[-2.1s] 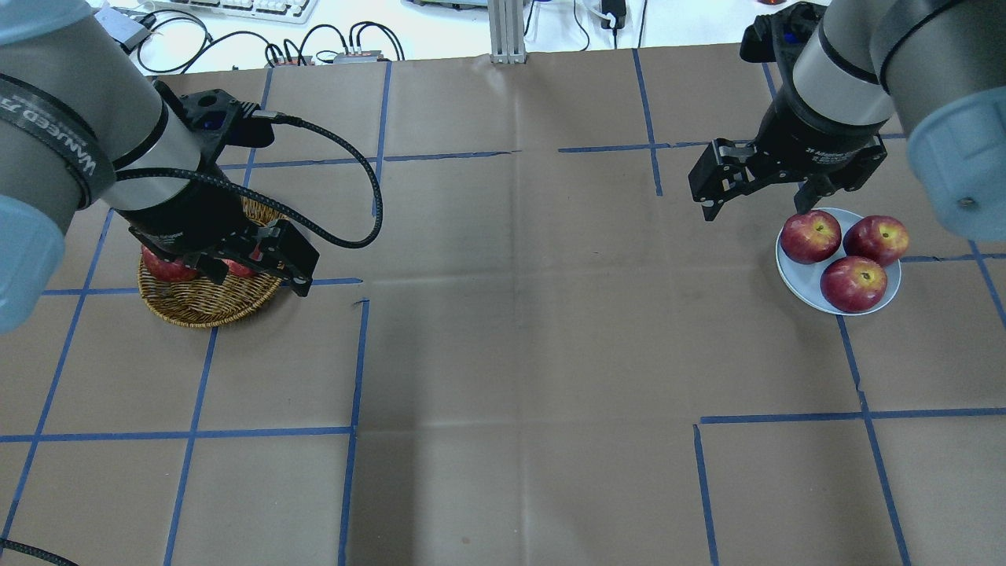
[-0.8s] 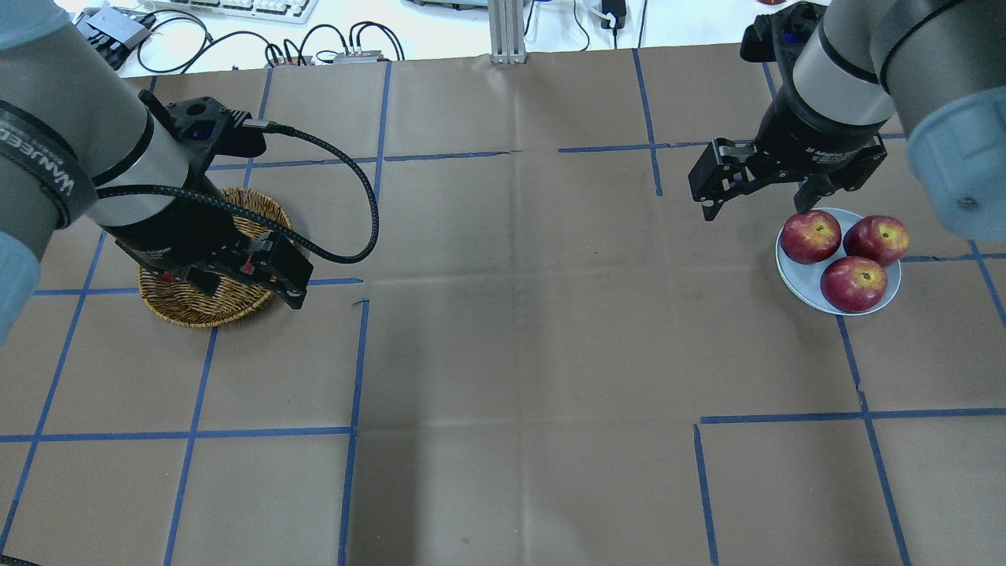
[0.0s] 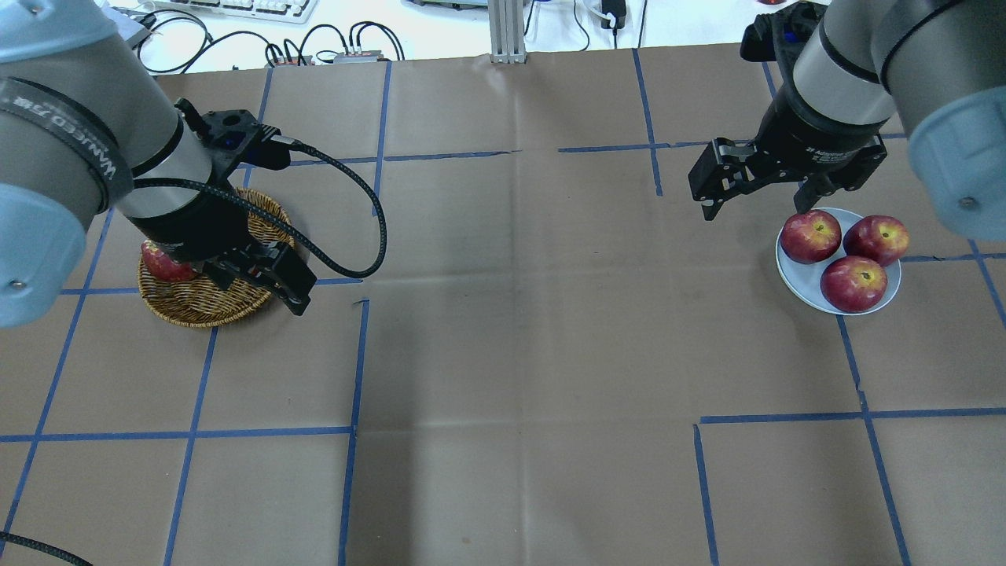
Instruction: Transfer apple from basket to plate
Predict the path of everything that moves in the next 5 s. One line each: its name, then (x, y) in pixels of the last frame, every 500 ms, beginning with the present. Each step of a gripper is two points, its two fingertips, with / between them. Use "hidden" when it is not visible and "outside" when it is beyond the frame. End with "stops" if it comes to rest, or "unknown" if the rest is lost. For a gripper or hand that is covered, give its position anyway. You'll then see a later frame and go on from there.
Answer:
red and yellow apple: hidden (239, 255) (239, 255) (239, 255) (239, 255) (239, 255) (238, 254) (235, 249) (228, 236) (311, 241) (394, 246)
robot's left gripper: (233, 283)/(299, 307) (211, 251)/(262, 283) (204, 230)/(244, 262) (212, 214)/(246, 247) (222, 217)/(254, 249) (229, 229)/(259, 260) (232, 237)/(259, 265) (234, 240)/(253, 259) (226, 224)/(247, 241) (270, 213)/(300, 224) (390, 234)/(424, 235)

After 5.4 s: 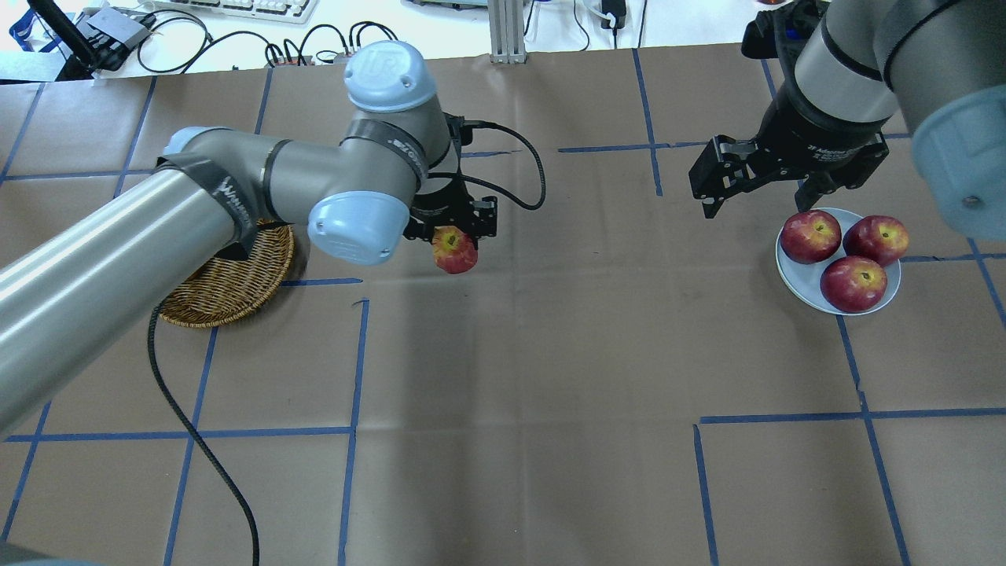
red and yellow apple: (456, 250) (480, 254) (504, 259) (516, 261) stops
robot's left gripper: (464, 248)/(498, 246) (492, 251)/(524, 250) (499, 257)/(531, 256) (493, 256)/(538, 254) (483, 242)/(539, 240) (411, 212)/(474, 213) (286, 211)/(360, 216) (241, 207)/(321, 212) (235, 213)/(316, 218) (236, 220)/(316, 225) (233, 221)/(314, 227)
robot's right gripper: (710, 209)/(795, 205) (710, 209)/(796, 204) (711, 209)/(796, 204) (711, 209)/(796, 204) (711, 209)/(796, 204) (709, 209)/(794, 205) (680, 192)/(762, 195) (575, 200)/(647, 207) (505, 226)/(567, 233) (491, 243)/(546, 248) (493, 268)/(546, 272)

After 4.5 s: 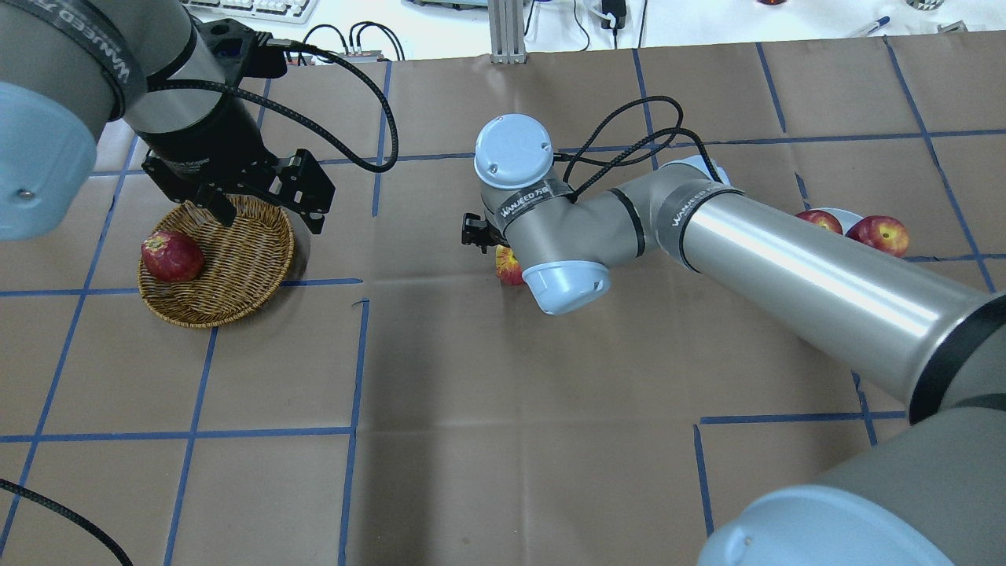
red and yellow apple: (516, 261) (516, 261) (519, 252) (539, 218) (705, 198) (839, 211) (869, 224) (872, 233) (874, 241) (872, 238) (866, 234)
robot's right gripper: (491, 244)/(546, 250) (494, 269)/(546, 273) (502, 260)/(537, 263) (527, 224)/(560, 228) (678, 201)/(715, 200) (814, 223)/(852, 220) (850, 228)/(886, 224) (848, 243)/(883, 239) (853, 249)/(889, 246) (857, 244)/(902, 241) (854, 211)/(920, 206)

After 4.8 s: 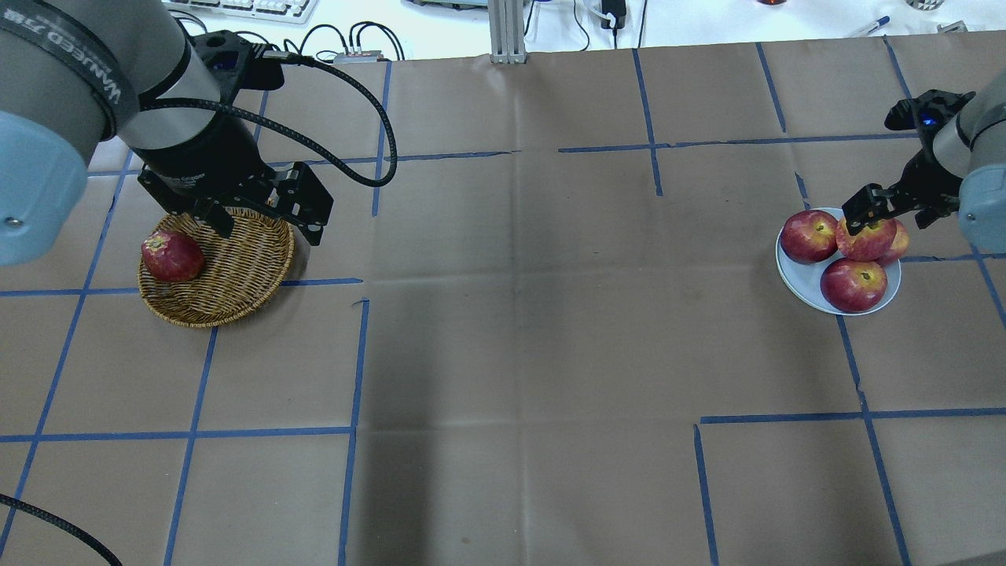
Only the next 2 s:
robot's right gripper: (855, 227)/(919, 221) (838, 179)/(907, 173) (765, 172)/(843, 167) (722, 180)/(805, 175) (710, 182)/(793, 175)

